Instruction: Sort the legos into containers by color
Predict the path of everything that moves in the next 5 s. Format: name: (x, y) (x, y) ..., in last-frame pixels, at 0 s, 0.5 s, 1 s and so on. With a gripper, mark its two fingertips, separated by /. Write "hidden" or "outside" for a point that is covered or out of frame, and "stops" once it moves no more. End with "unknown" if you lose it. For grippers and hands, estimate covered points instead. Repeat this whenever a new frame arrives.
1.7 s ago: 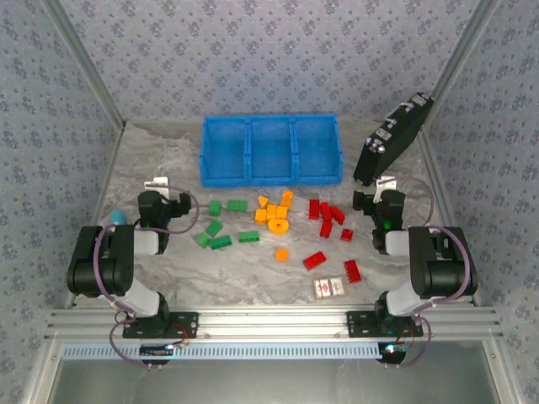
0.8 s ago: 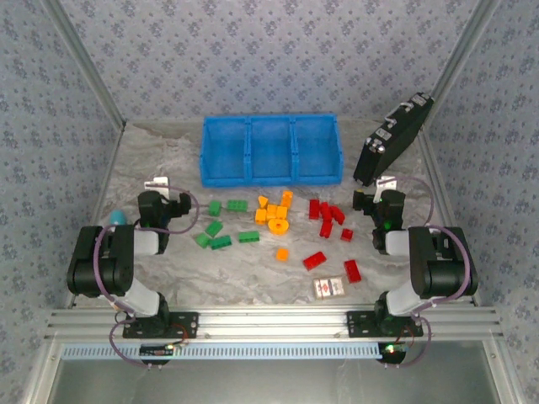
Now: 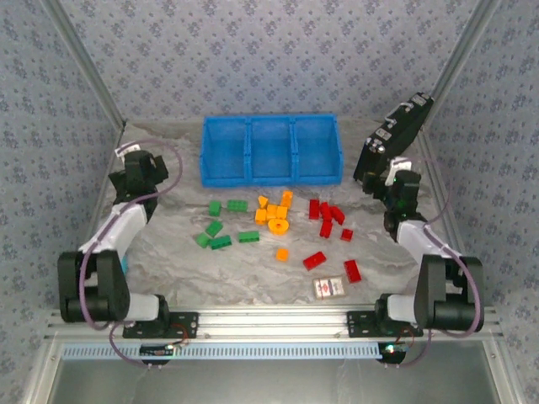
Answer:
robot's left gripper: (123, 174)/(153, 163) (166, 190)/(197, 187) (186, 200)/(215, 205) (196, 204)/(223, 212) (196, 208)/(223, 216) (194, 208)/(222, 216) (196, 209)/(223, 216) (198, 209)/(225, 216) (198, 209)/(225, 216) (188, 199)/(217, 207) (148, 142)/(188, 151)
robot's right gripper: (371, 175)/(397, 178) (338, 207)/(361, 210) (341, 259)/(364, 264) (348, 269)/(371, 277) (348, 268)/(368, 275) (346, 267)/(363, 272) (345, 268)/(360, 272) (346, 267)/(356, 270) (332, 222)/(342, 223) (310, 158)/(319, 156) (303, 149)/(313, 147)

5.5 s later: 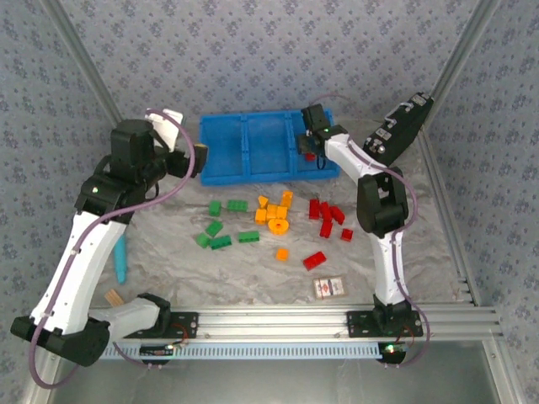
long red lego brick: (314, 260) (314, 260) (314, 260) (314, 260) (314, 260) (316, 262) (321, 268) hidden (304, 146) (308, 149) (311, 154)
robot's left gripper: (162, 136)/(200, 147) (194, 133)/(227, 151) (221, 119)/(251, 139) (234, 117)/(263, 139) (256, 128)/(281, 152) (255, 129)/(280, 153) (252, 141)/(275, 165) (229, 143)/(255, 164) (210, 141)/(240, 160) (203, 141)/(234, 159) (203, 142)/(234, 160)
robot's right gripper: (305, 145)/(320, 144) (301, 180)/(319, 179) (297, 232)/(317, 232) (314, 254)/(335, 261) (312, 254)/(333, 262) (309, 254)/(330, 261) (319, 258)/(329, 261) (314, 218)/(322, 219) (300, 138)/(308, 139) (305, 135)/(313, 135) (309, 143)/(320, 143)

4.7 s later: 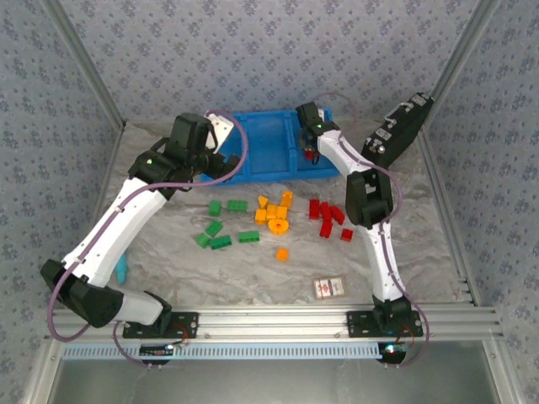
long red lego brick: (310, 151) (312, 156) (313, 162) stops
robot's left gripper: (201, 140)/(233, 159) (208, 140)/(237, 158) (223, 142)/(252, 164) (214, 158)/(244, 178) (218, 163)/(248, 183) (220, 164)/(250, 184) (225, 166)/(254, 185) (230, 164)/(258, 183) (220, 151)/(249, 168) (211, 150)/(239, 166) (214, 151)/(242, 167)
robot's right gripper: (311, 141)/(319, 141) (307, 149)/(321, 149) (302, 148)/(320, 148) (329, 190)/(354, 192) (343, 225)/(367, 233) (340, 232)/(362, 239) (345, 234)/(358, 239) (347, 235)/(356, 237) (331, 166)/(339, 168) (307, 147)/(315, 149) (305, 154)/(318, 156)

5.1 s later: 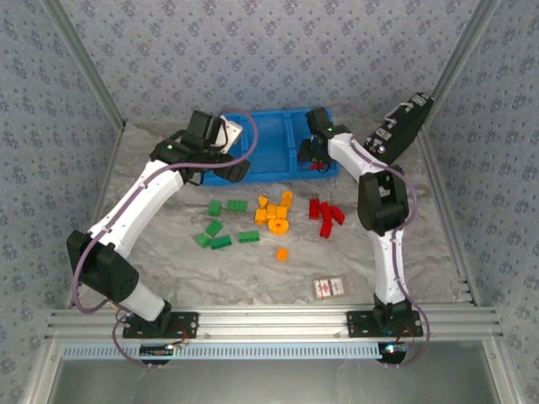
red lego brick: (326, 229) (326, 229) (326, 229) hidden hidden hidden hidden hidden hidden hidden (311, 154)
robot's left gripper: (214, 151)/(242, 166) (212, 160)/(240, 174) (211, 162)/(240, 176) (207, 163)/(236, 178) (206, 163)/(236, 178) (208, 165)/(237, 180) (205, 162)/(233, 176) (205, 155)/(232, 169) (207, 149)/(235, 162) (208, 149)/(236, 163) (195, 154)/(226, 167)
robot's right gripper: (306, 156)/(319, 158) (312, 181)/(328, 182) (318, 223)/(337, 226) (320, 227)/(338, 234) (324, 230)/(338, 235) (328, 232)/(337, 234) (322, 206)/(330, 207) (314, 159)/(321, 159) (309, 160)/(318, 161) (306, 159)/(323, 160) (303, 184)/(318, 183)

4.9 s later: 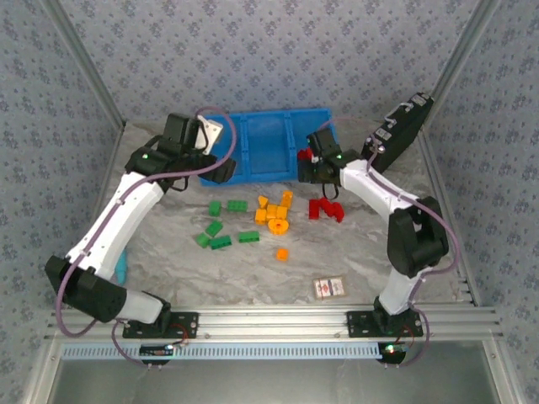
red lego brick: (314, 209) (314, 209) (314, 209) (312, 209) (310, 209) (311, 199) hidden (312, 150) (304, 149) stops
robot's left gripper: (198, 152)/(228, 165) (190, 160)/(222, 172) (190, 160)/(222, 172) (191, 160)/(222, 173) (192, 160)/(223, 174) (196, 161)/(226, 175) (199, 146)/(229, 162) (201, 148)/(230, 163) (201, 149)/(230, 164) (193, 154)/(224, 168) (196, 163)/(227, 177)
robot's right gripper: (304, 173)/(319, 174) (311, 210)/(326, 211) (307, 212)/(322, 213) (304, 204)/(319, 206) (307, 205)/(316, 205) (307, 195)/(315, 195) (311, 153)/(319, 154) (313, 147)/(321, 148) (311, 155)/(324, 156) (313, 169)/(333, 168) (319, 199)/(338, 197)

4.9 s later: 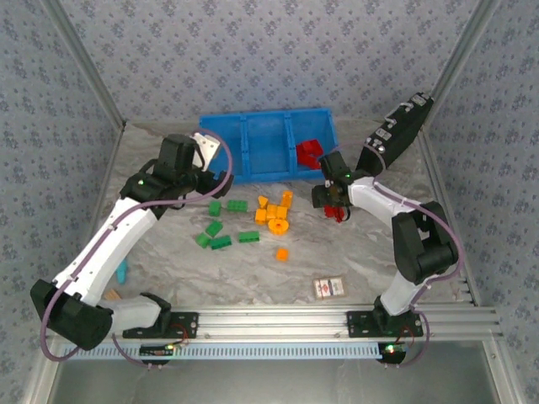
red lego brick: (328, 206) (328, 206) (323, 209) (320, 199) hidden hidden hidden (318, 157) (318, 157) hidden hidden
rounded red lego brick: (338, 212) (337, 213) (334, 217) (334, 217) (334, 217) (334, 217) (334, 217) (334, 217) (334, 217) (331, 210) (327, 198)
robot's left gripper: (196, 162)/(227, 176) (192, 169)/(224, 183) (190, 170)/(222, 183) (190, 172)/(222, 185) (186, 169)/(218, 182) (191, 168)/(221, 181) (193, 162)/(222, 177) (191, 160)/(221, 175) (190, 170)/(220, 185) (189, 174)/(219, 189) (189, 175)/(219, 190)
robot's right gripper: (320, 200)/(339, 198) (314, 201)/(333, 199) (316, 205)/(326, 204) (316, 201)/(323, 200) (310, 164)/(316, 163) (313, 152)/(319, 152) (307, 152)/(320, 151) (319, 169)/(334, 169) (330, 213)/(347, 213) (325, 217)/(344, 218) (329, 214)/(337, 215)

